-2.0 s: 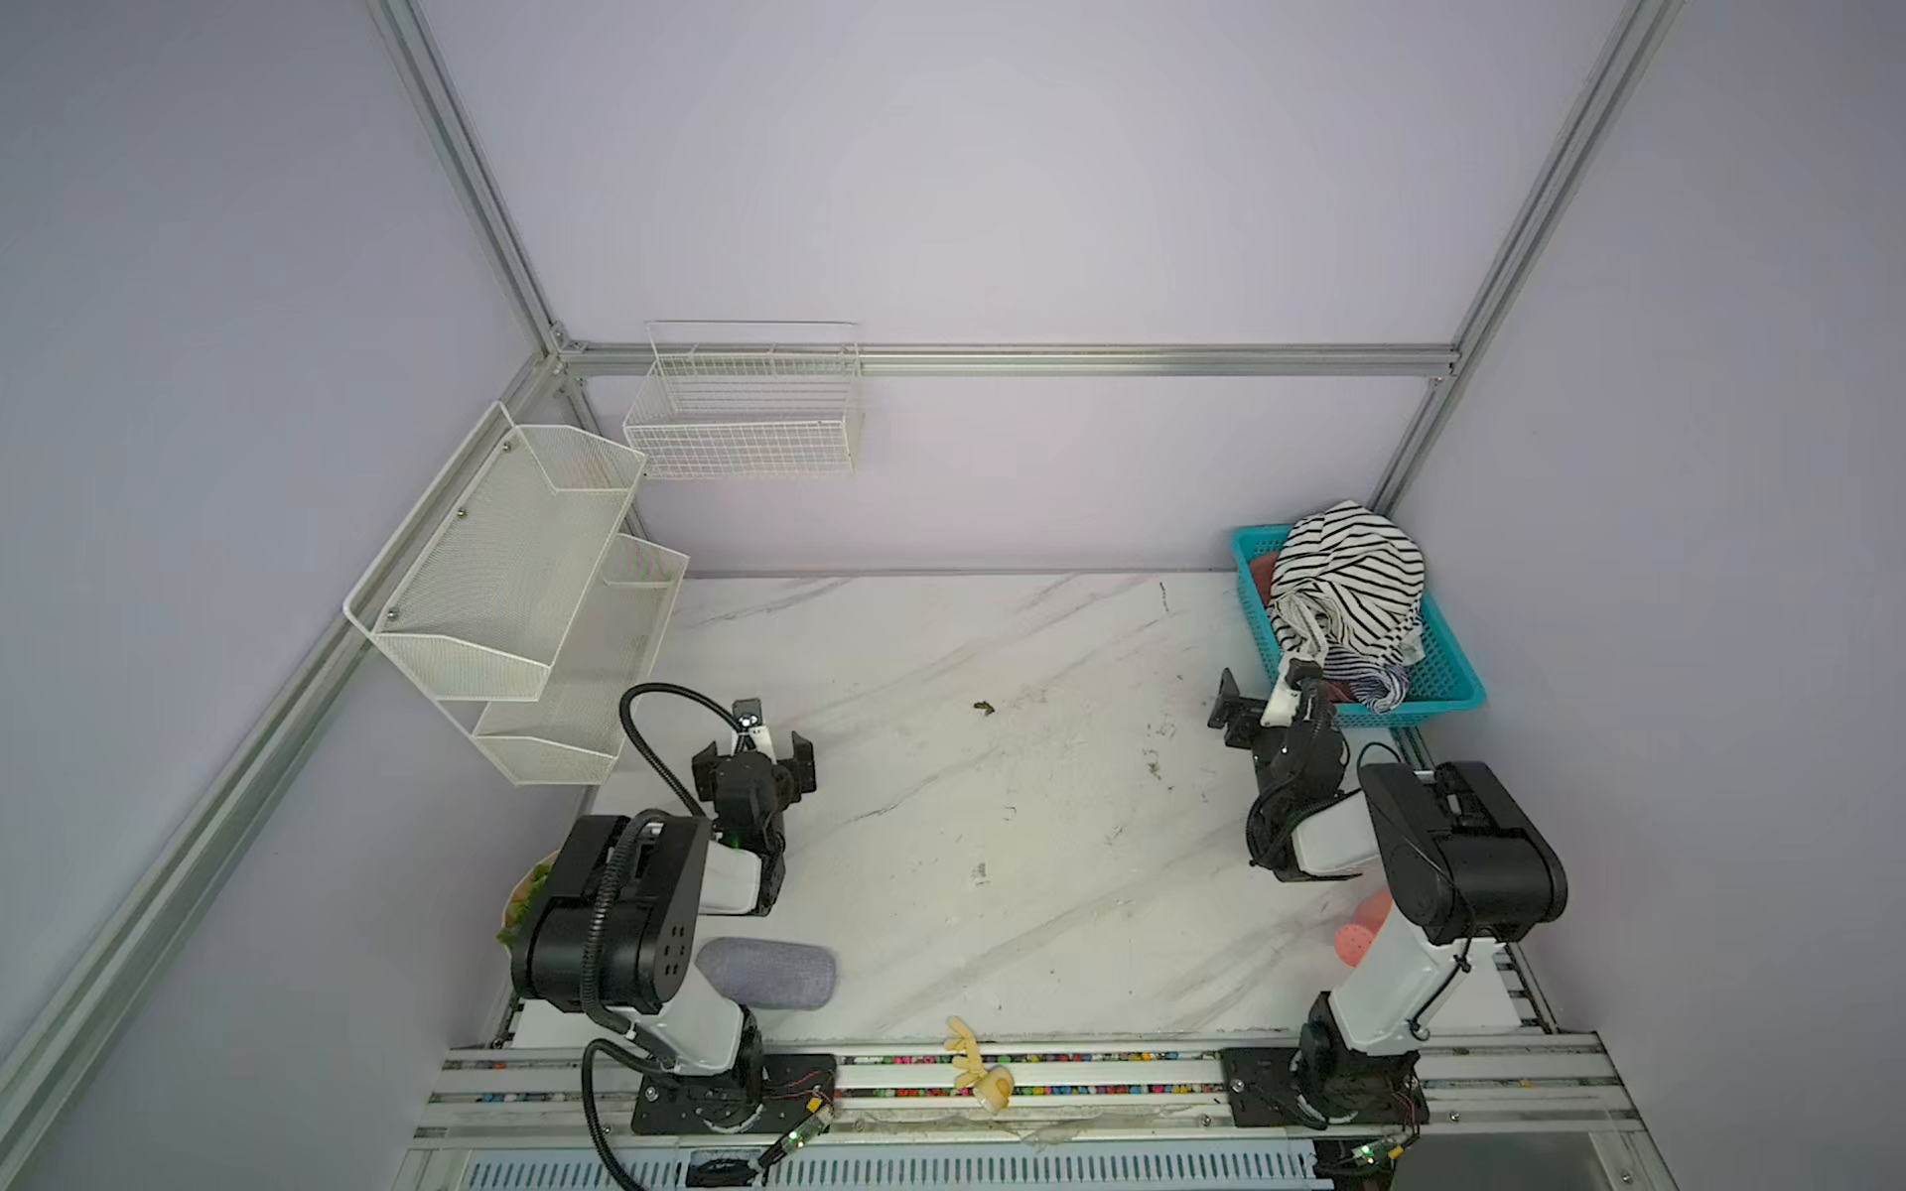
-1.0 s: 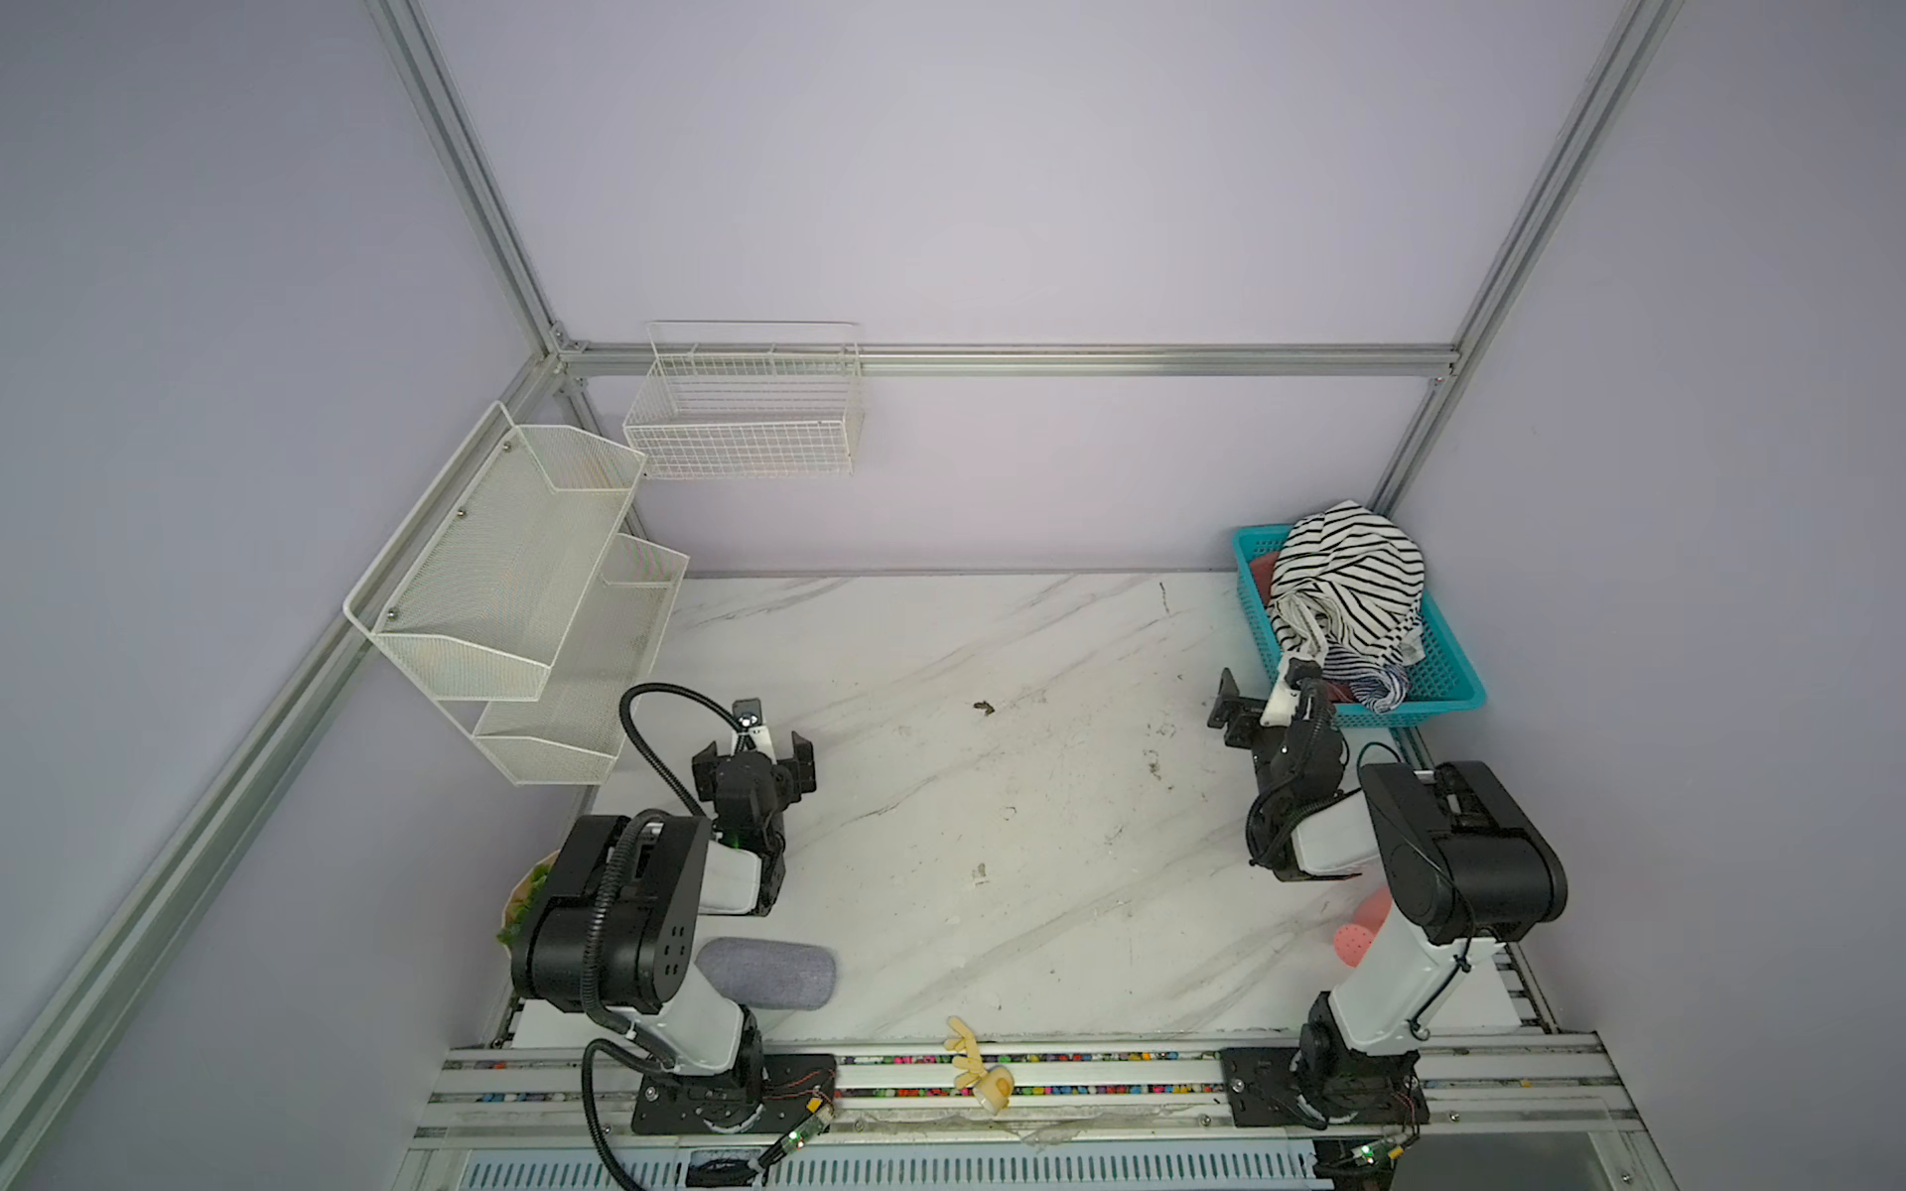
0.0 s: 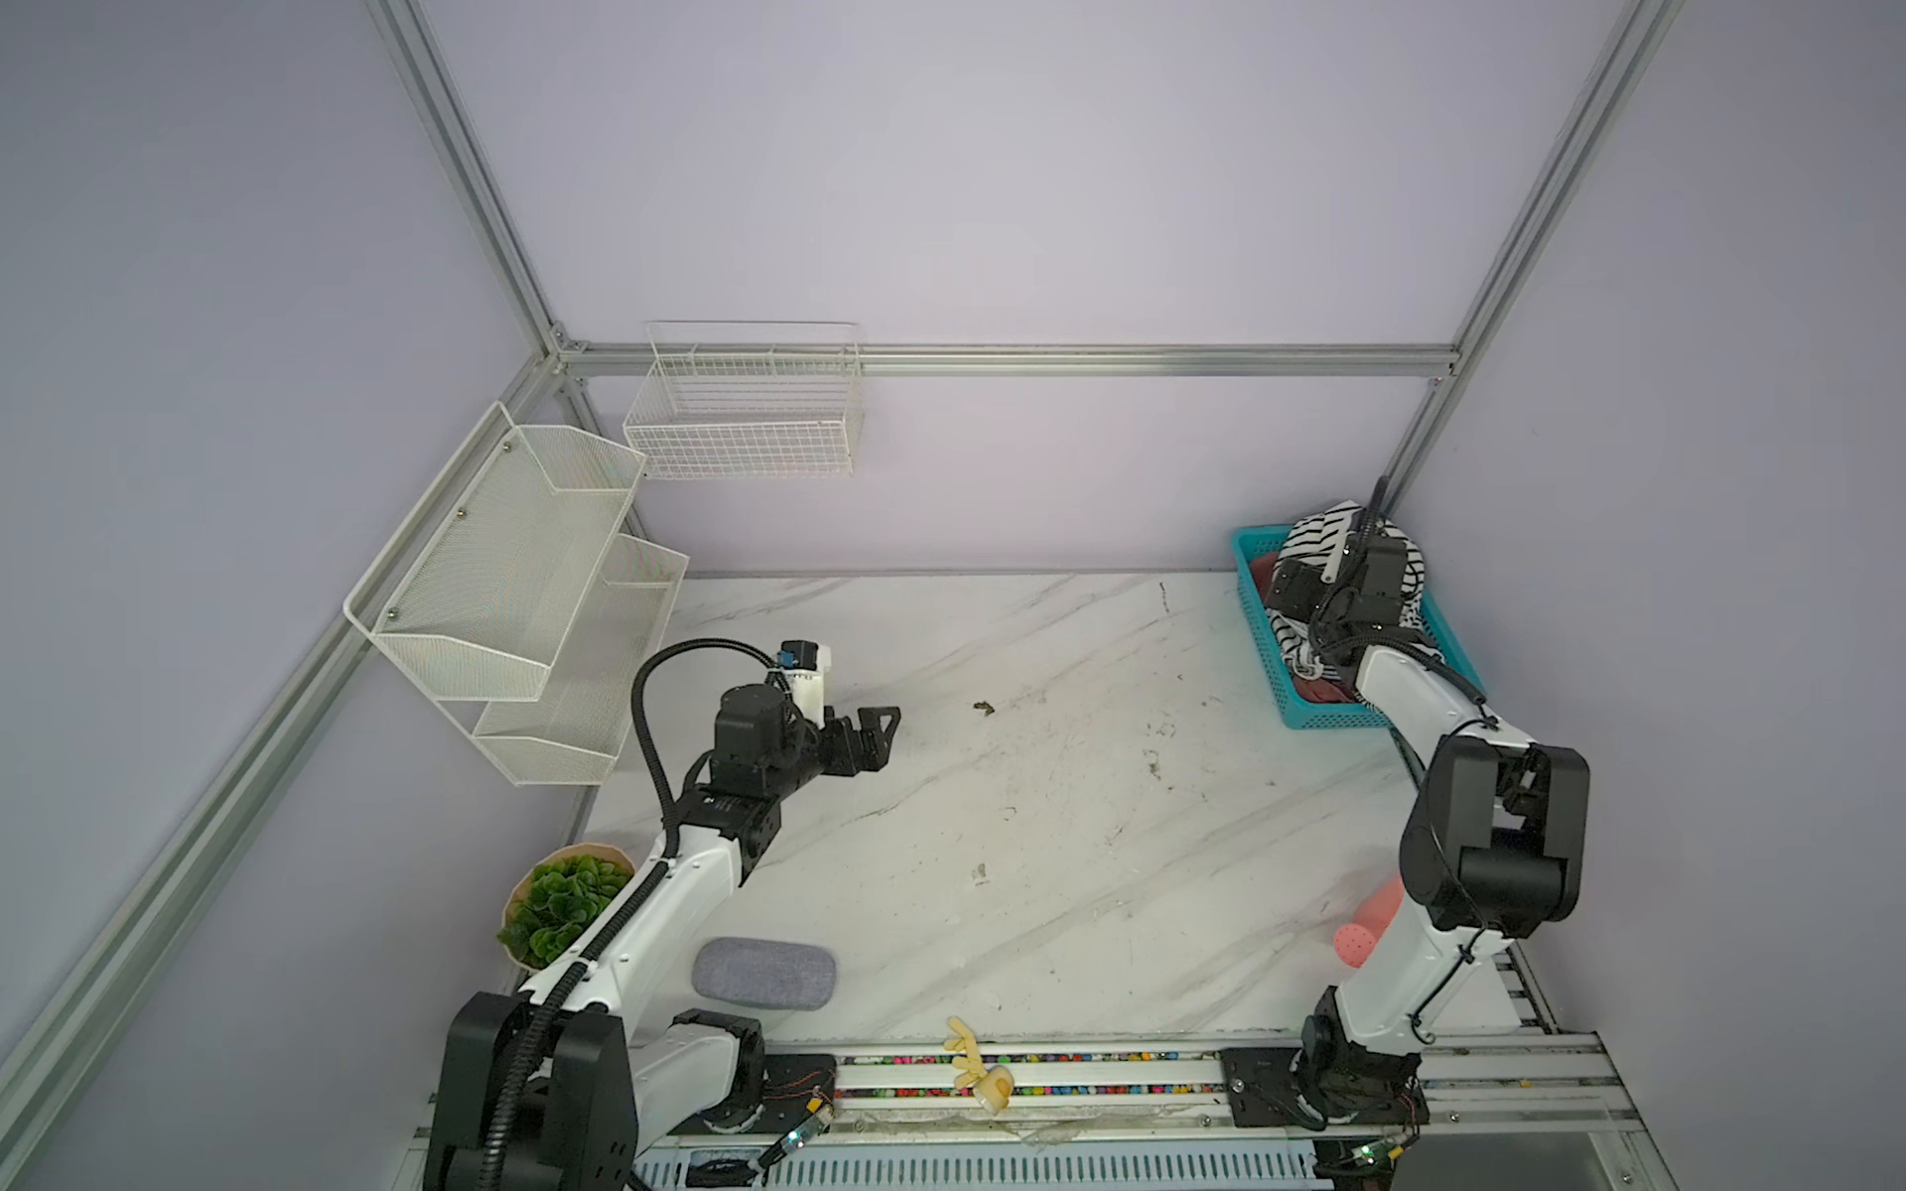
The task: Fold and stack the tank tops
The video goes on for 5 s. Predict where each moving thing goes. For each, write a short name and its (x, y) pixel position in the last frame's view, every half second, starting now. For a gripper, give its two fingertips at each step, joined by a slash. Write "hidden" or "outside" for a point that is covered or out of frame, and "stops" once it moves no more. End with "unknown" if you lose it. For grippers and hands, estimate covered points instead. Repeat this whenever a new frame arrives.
black-and-white striped tank top: (1349, 587) (1343, 587) (1343, 587) (1334, 584) (1326, 576) (1237, 544) (1094, 565) (1086, 579) (1154, 568) (1090, 530) (1080, 561)
left gripper: (864, 709)/(902, 712) (914, 732)/(956, 741) (924, 737)/(966, 749) (924, 738)/(965, 750) (916, 736)/(960, 743) (876, 714)/(942, 727) (855, 716)/(929, 728) (854, 718)/(926, 729) (850, 715)/(926, 727) (839, 715)/(916, 727) (832, 721)/(910, 732)
right gripper: (1275, 584)/(1307, 578) (1292, 595)/(1319, 578) (1298, 608)/(1312, 597) (1315, 584)/(1325, 575) (1338, 523)/(1347, 516) (1267, 378)/(1276, 372) (1119, 429)/(1128, 423) (1110, 462)/(1119, 456) (1140, 405)/(1149, 399) (1102, 396)/(1111, 390) (1068, 496)/(1078, 494)

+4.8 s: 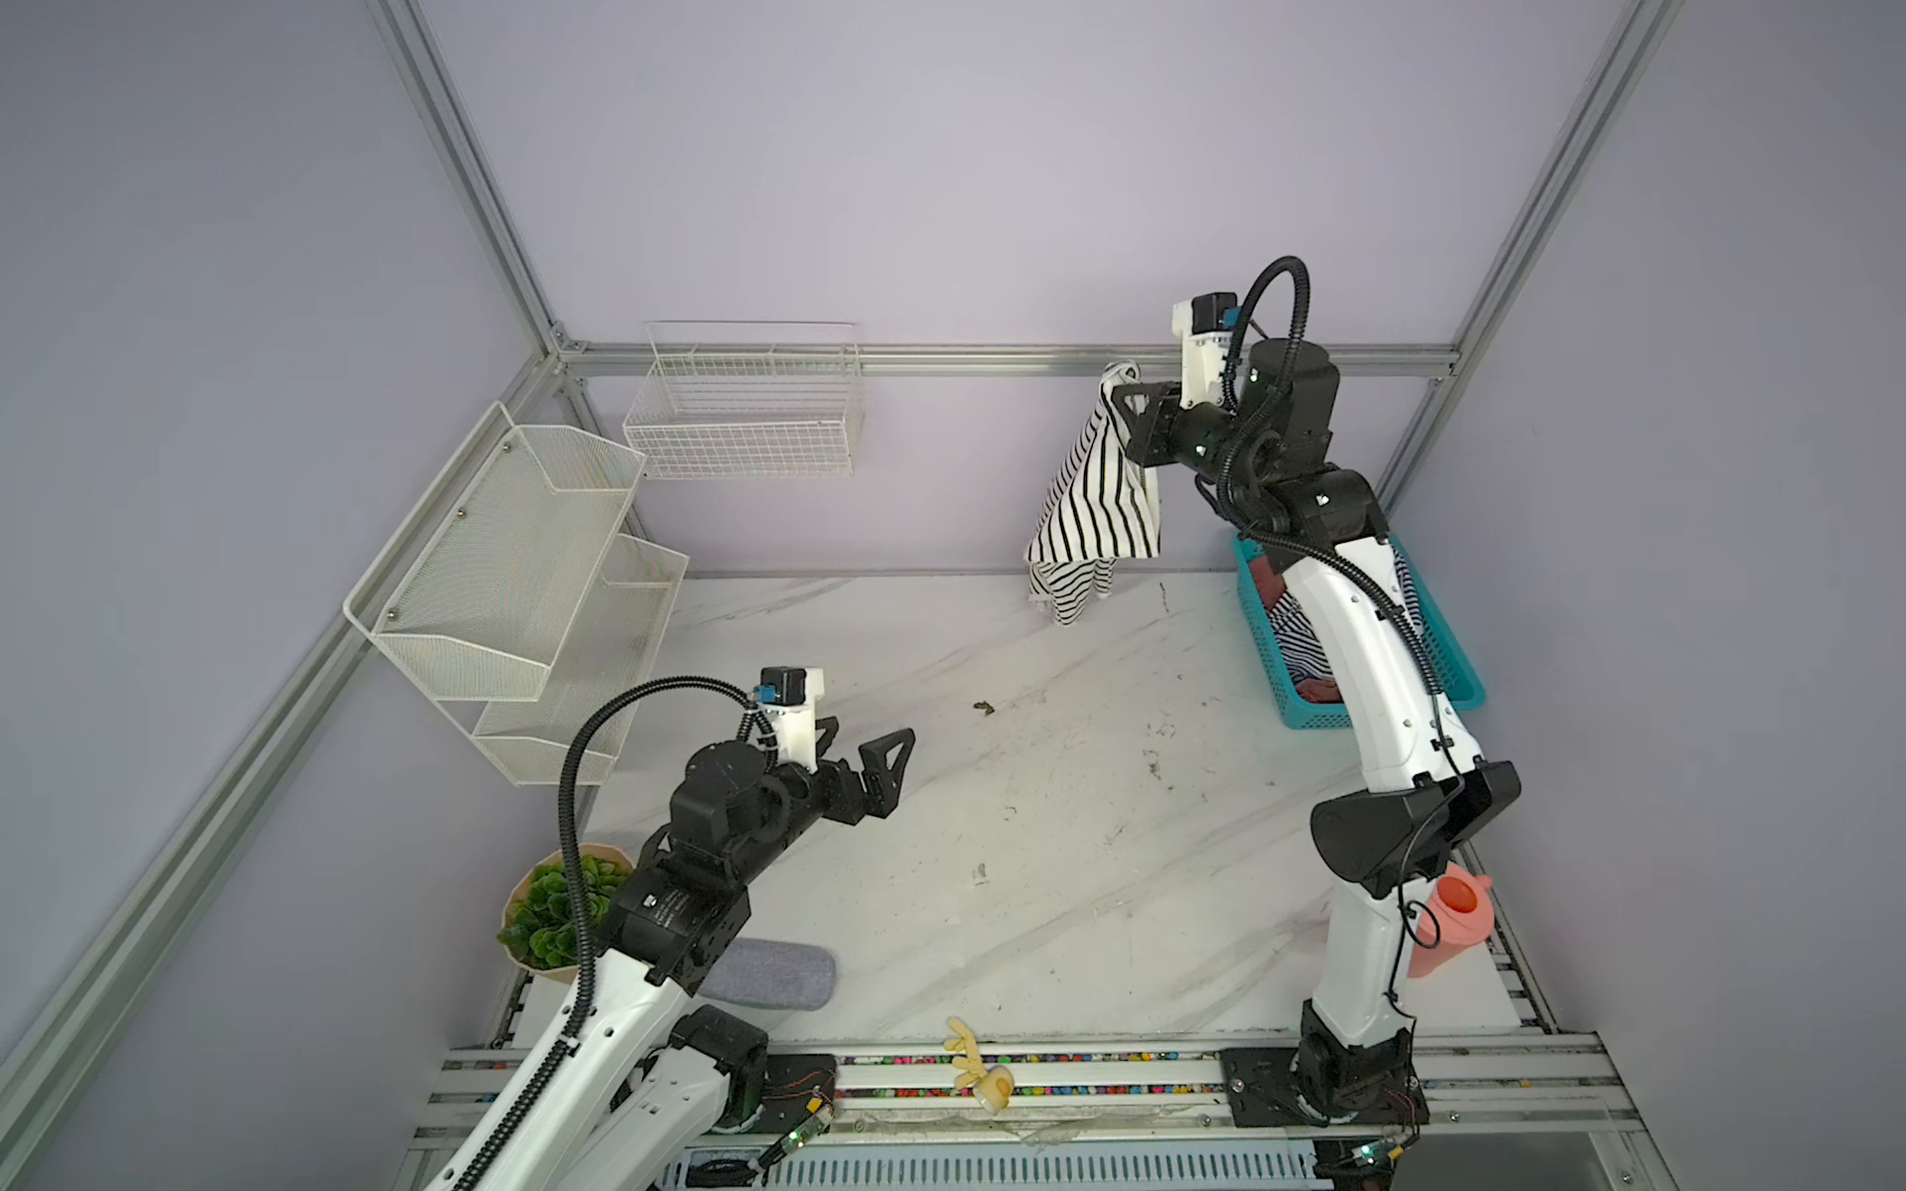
black-and-white striped tank top: (1096, 509) (1055, 639) (1030, 720) stops
left gripper: (837, 718)/(914, 729) (824, 725)/(903, 735) (860, 727)/(915, 735) (952, 744)/(969, 746) (993, 782)/(1010, 780) (994, 795)/(1016, 792) (992, 794)/(1016, 791) (992, 792)/(1016, 789) (994, 788)/(1013, 787) (998, 779)/(1012, 779) (974, 716)/(981, 721)
right gripper: (1114, 393)/(1123, 387) (1000, 650)/(1011, 653) (957, 790)/(973, 802) (1008, 792)/(1025, 812) (1029, 833)/(1042, 856) (1026, 840)/(1043, 863) (1018, 842)/(1038, 865) (1016, 849)/(1033, 869) (1013, 851)/(1027, 865) (1025, 852)/(1033, 862) (1084, 759)/(1087, 768)

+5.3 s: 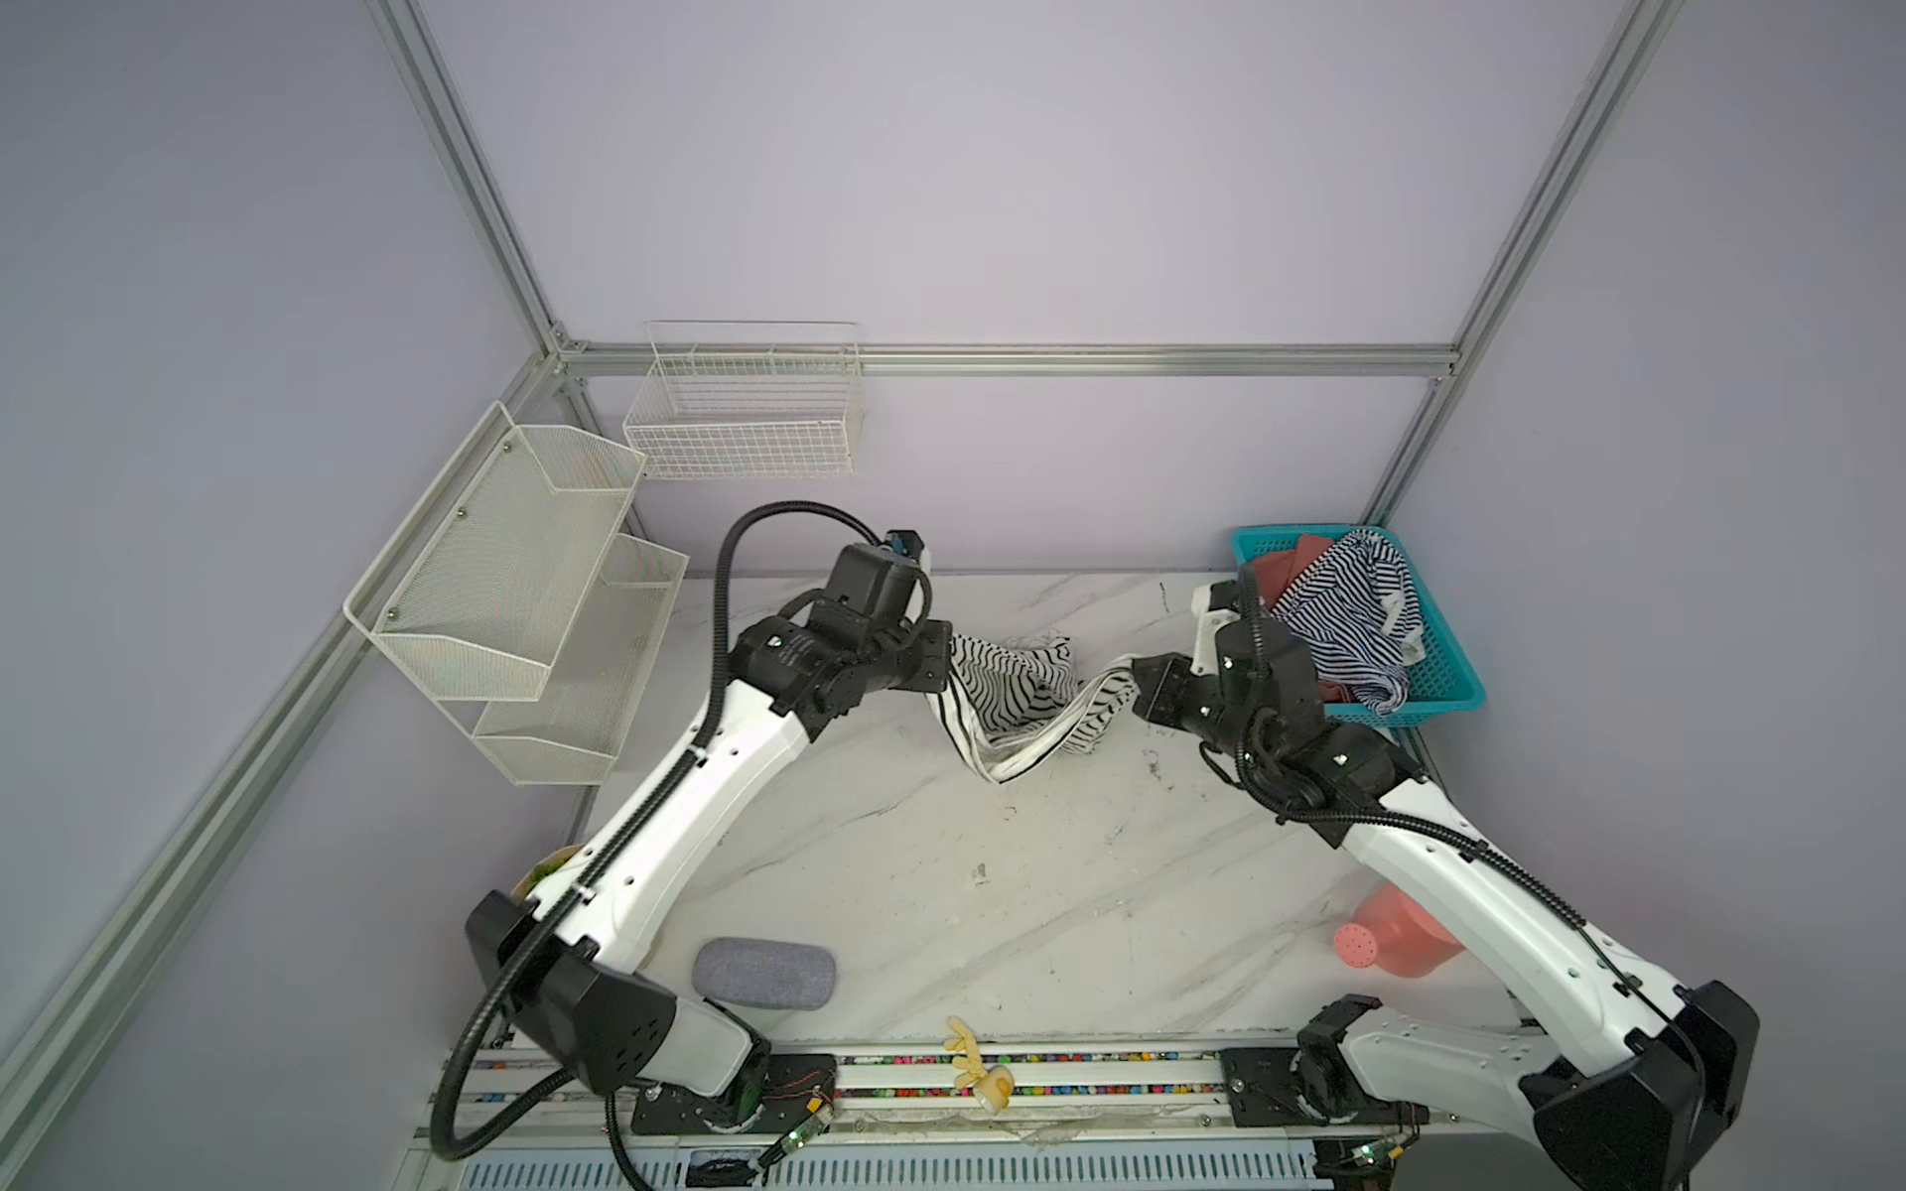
black-and-white striped tank top: (1021, 697) (1014, 692) (1057, 661) (1033, 715) (1030, 506) (996, 658) (983, 741) (980, 774) stops
left gripper: (947, 658)/(950, 667) (890, 613)/(893, 622) (882, 610)/(882, 619) (917, 631)/(917, 640) (935, 429)/(935, 438) (925, 714)/(925, 723) (899, 831)/(899, 840) (879, 877)/(879, 887) (880, 893)/(878, 910) (886, 900)/(878, 922) (873, 916)/(869, 931)
right gripper: (1135, 667)/(1135, 676) (1187, 543)/(1187, 552) (1224, 476)/(1224, 485) (1114, 524)/(1114, 533) (1144, 348)/(1144, 357) (1109, 654)/(1111, 662) (1110, 778)/(1113, 787) (1110, 819)/(1115, 830) (1095, 834)/(1105, 851) (1087, 847)/(1101, 869) (1090, 859)/(1103, 878)

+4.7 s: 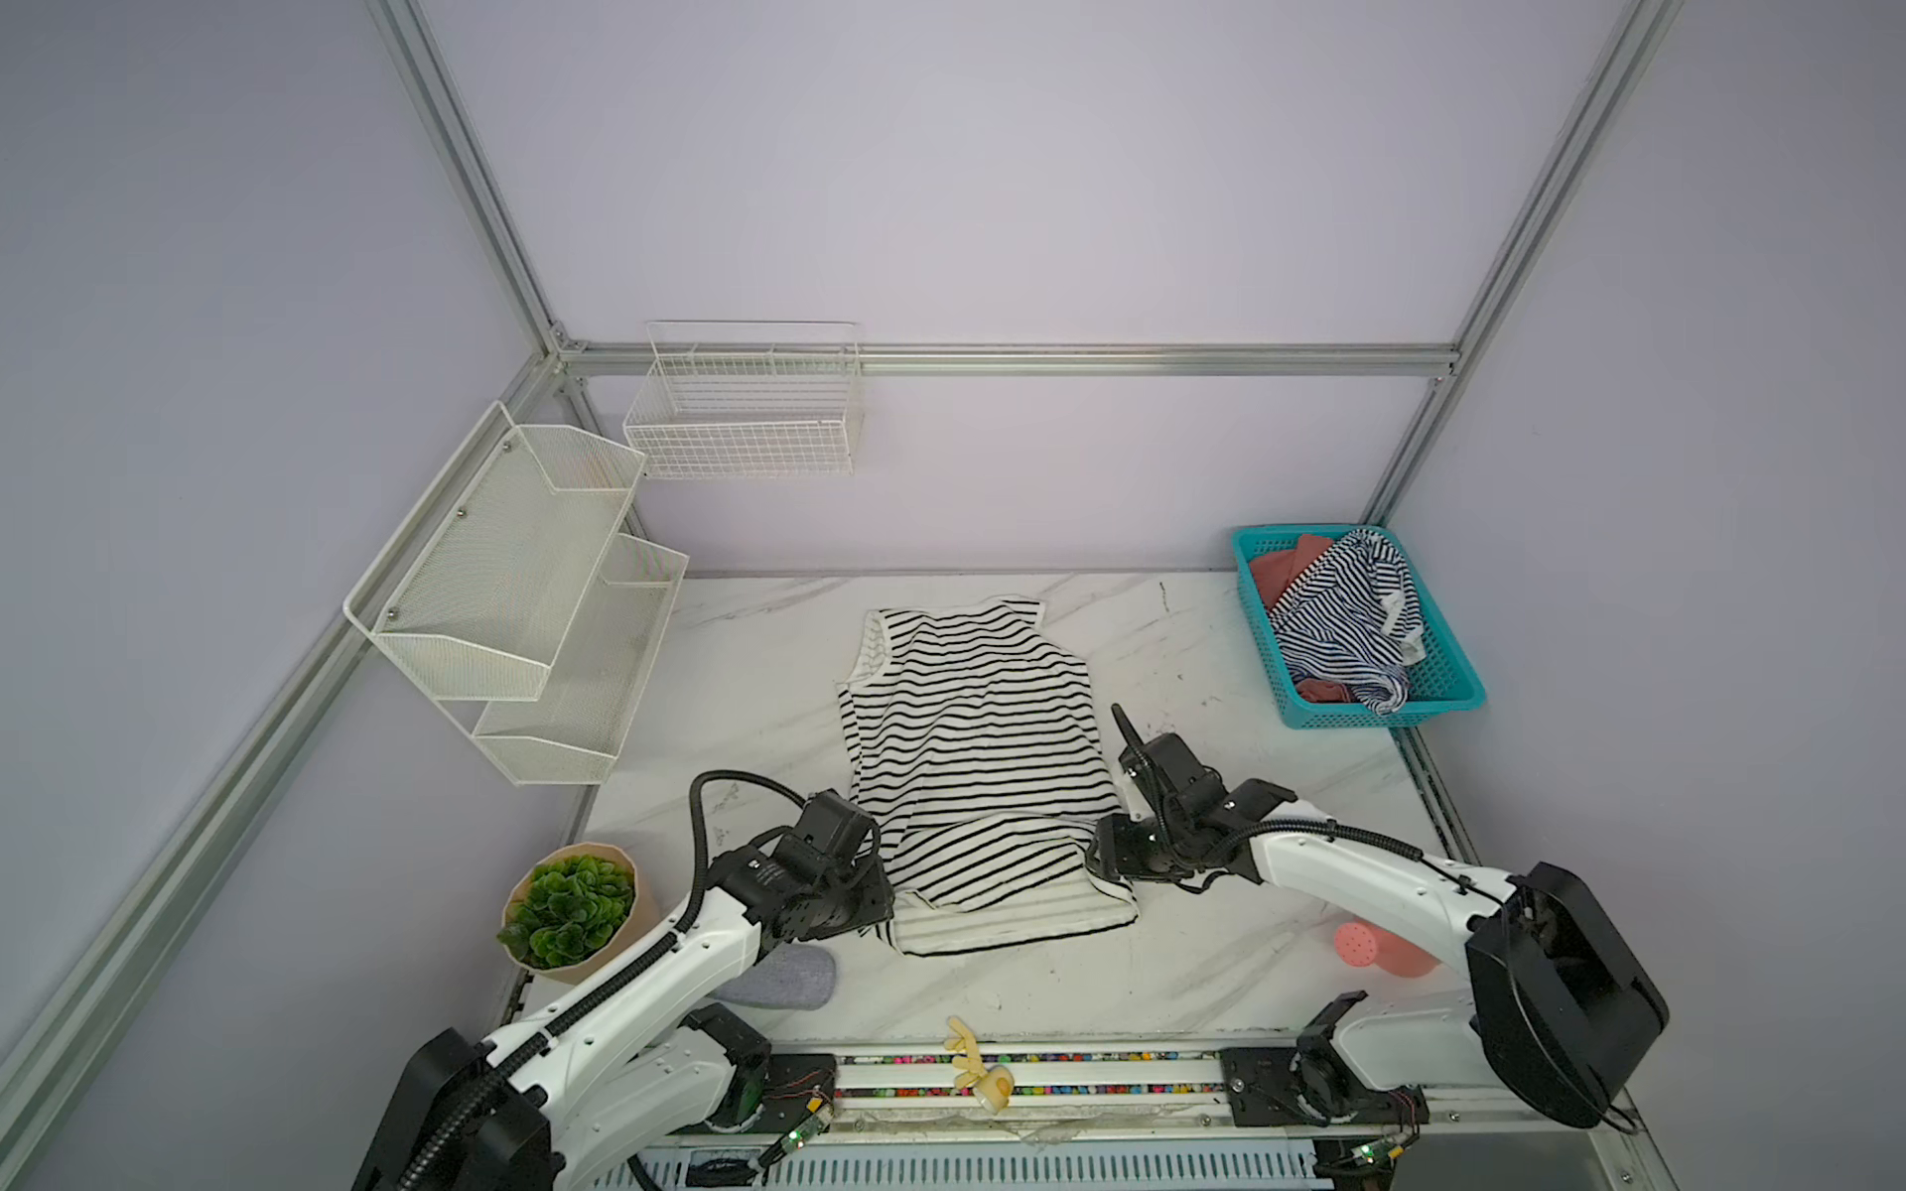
left gripper: (887, 902)/(876, 926) (863, 925)/(864, 934) (840, 945)/(852, 943) (850, 910)/(865, 910) (927, 743)/(955, 742) (929, 710)/(955, 708) (907, 722)/(919, 720) (887, 779)/(899, 776) (896, 769)/(918, 760) (901, 728)/(933, 718) (888, 724)/(915, 715)
right gripper: (1087, 852)/(1102, 875) (1092, 863)/(1104, 880) (1098, 873)/(1107, 885) (1103, 855)/(1110, 871) (1077, 788)/(1090, 817) (1051, 853)/(1064, 872) (1073, 822)/(1080, 832) (1082, 740)/(1088, 751) (1091, 691)/(1098, 712) (1108, 709)/(1117, 735) (1104, 722)/(1115, 747)

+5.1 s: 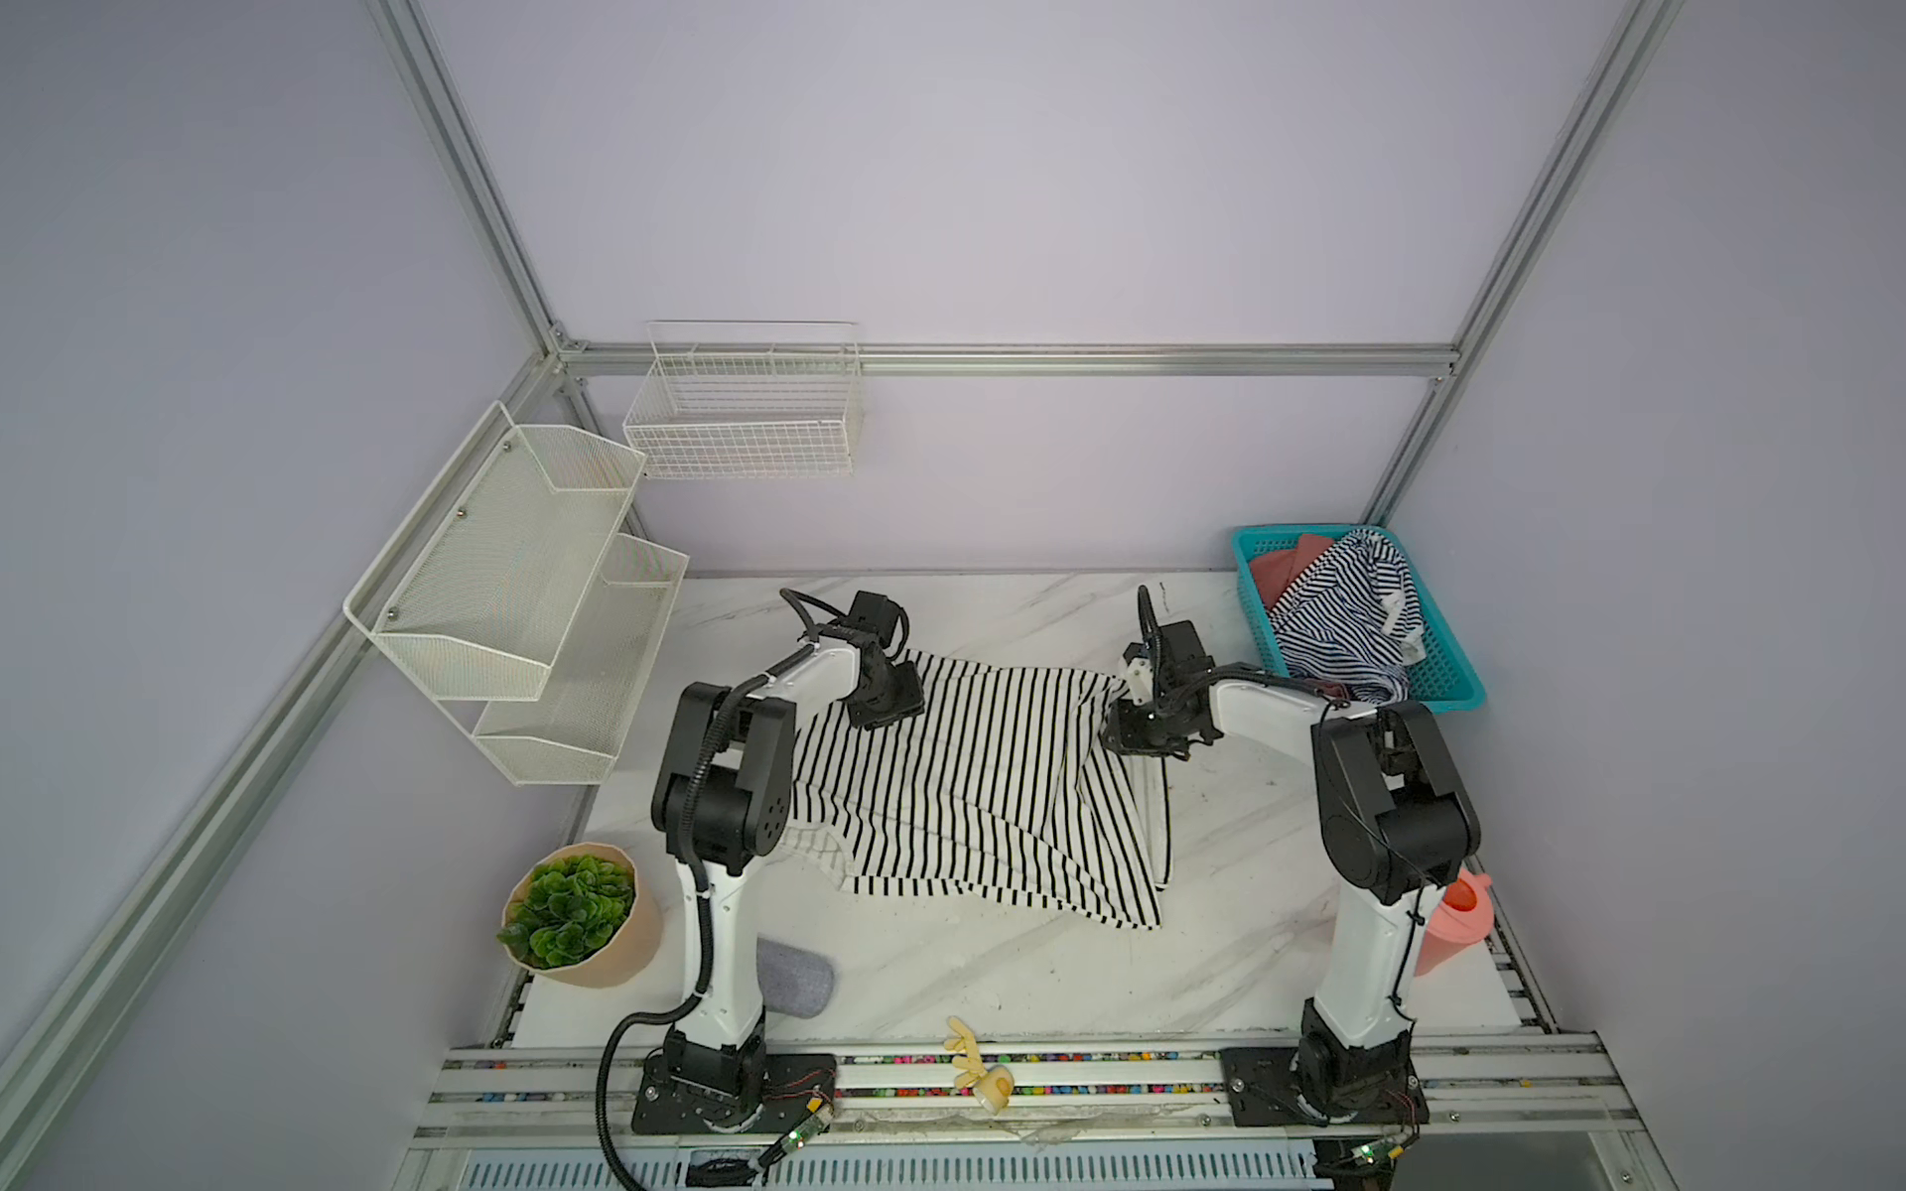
left gripper: (885, 724)/(911, 715) (887, 718)/(902, 715) (887, 715)/(899, 712) (887, 712)/(899, 709) (887, 712)/(899, 709) (890, 714)/(902, 711) (915, 723)/(927, 720) (941, 732)/(953, 729) (938, 727)/(950, 724) stops
right gripper: (1102, 724)/(1114, 747) (1102, 729)/(1111, 747) (1111, 735)/(1117, 747) (1126, 739)/(1132, 751) (1154, 741)/(1160, 753) (1171, 748)/(1177, 758) (1160, 784)/(1166, 794) (1150, 819)/(1155, 831) (1147, 826)/(1153, 838) stops

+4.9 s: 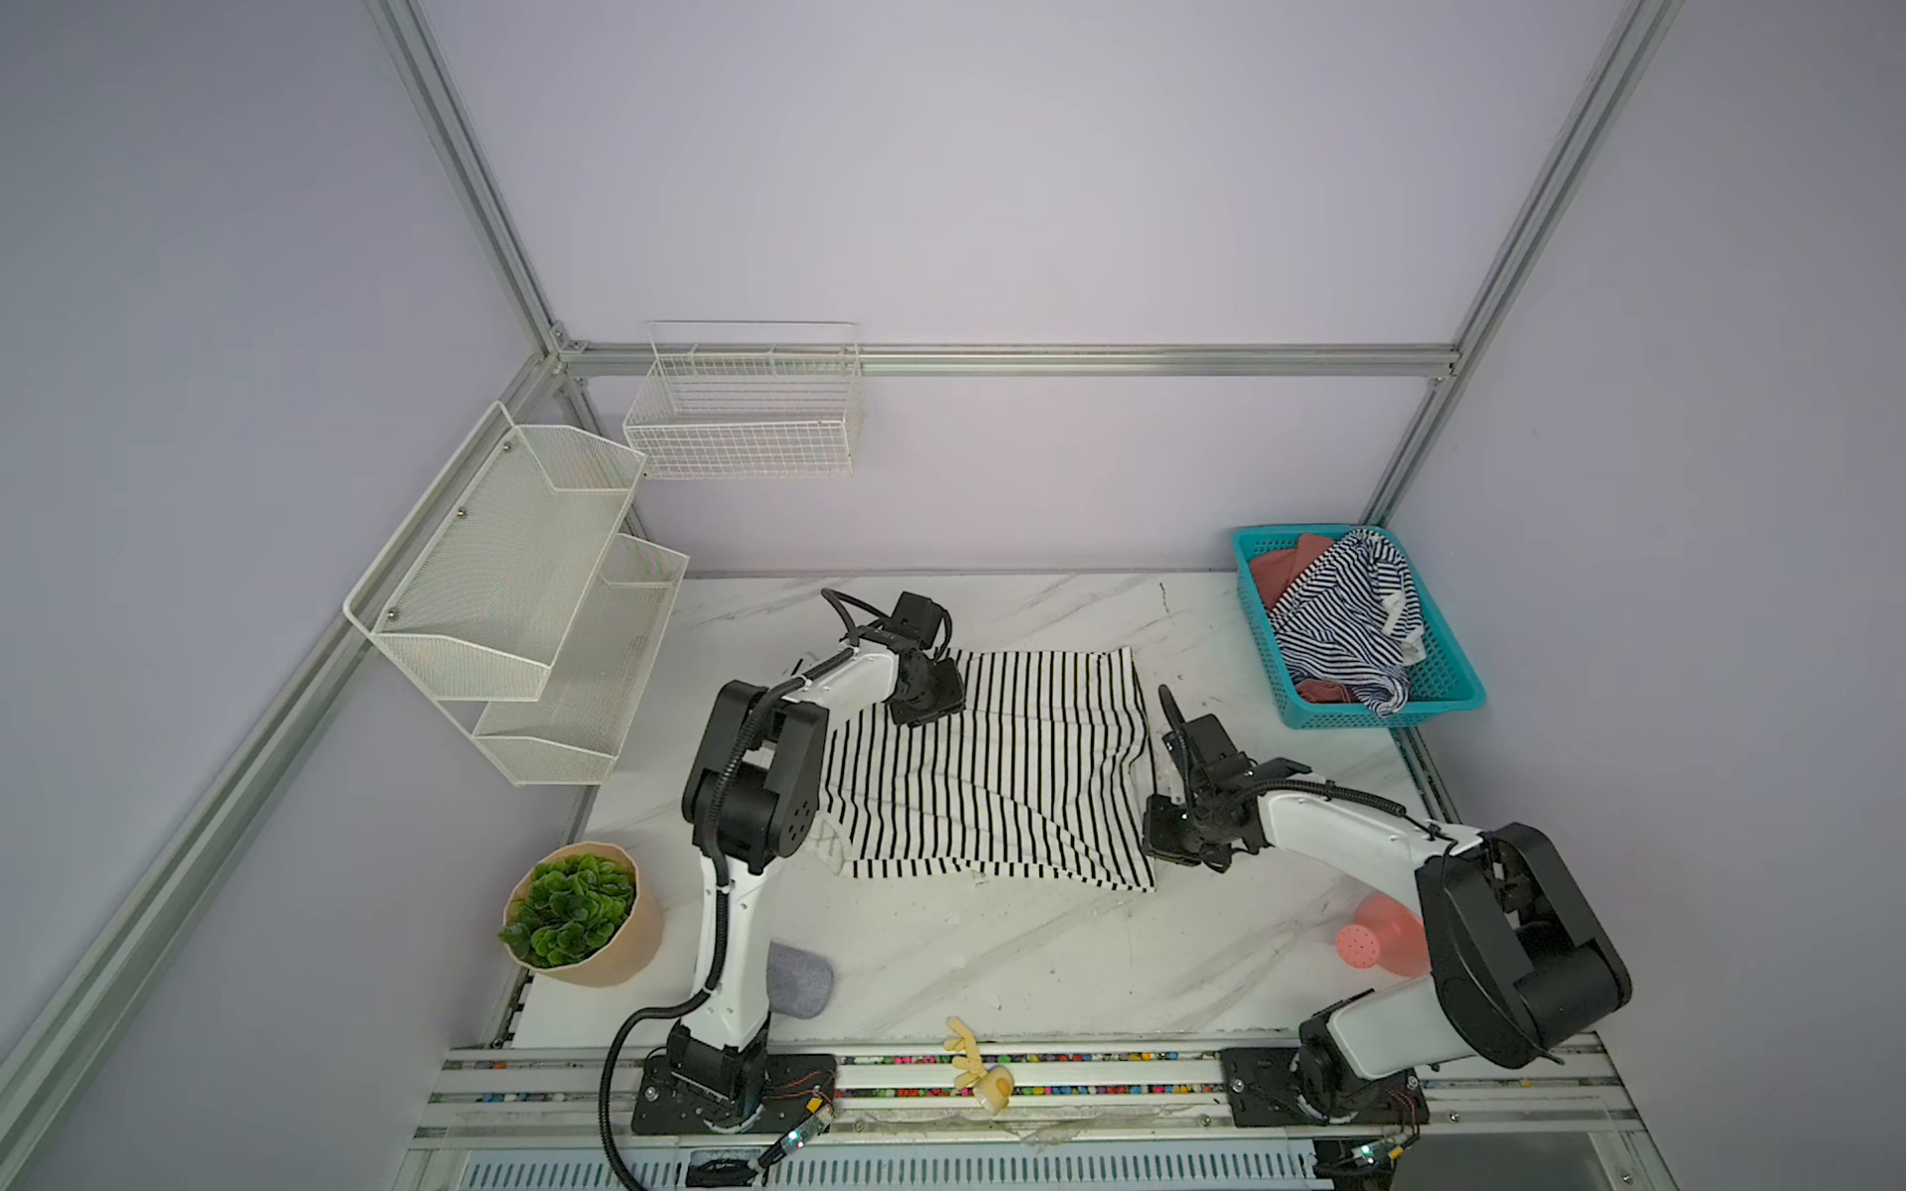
left gripper: (932, 718)/(944, 715) (914, 706)/(926, 703) (926, 709)/(947, 700) (890, 732)/(917, 721) (864, 822)/(894, 813) (855, 846)/(885, 840) (861, 849)/(882, 843) (857, 854)/(887, 848) (855, 860)/(891, 854) stops
right gripper: (1144, 840)/(1150, 852) (1158, 834)/(1167, 852) (1173, 825)/(1182, 855) (1111, 768)/(1123, 795) (1108, 673)/(1117, 697) (1108, 661)/(1114, 673) (1102, 634)/(1108, 646) (1109, 704)/(1116, 726) (1120, 768)/(1129, 797) (1148, 808)/(1157, 837) (1153, 838)/(1161, 862)

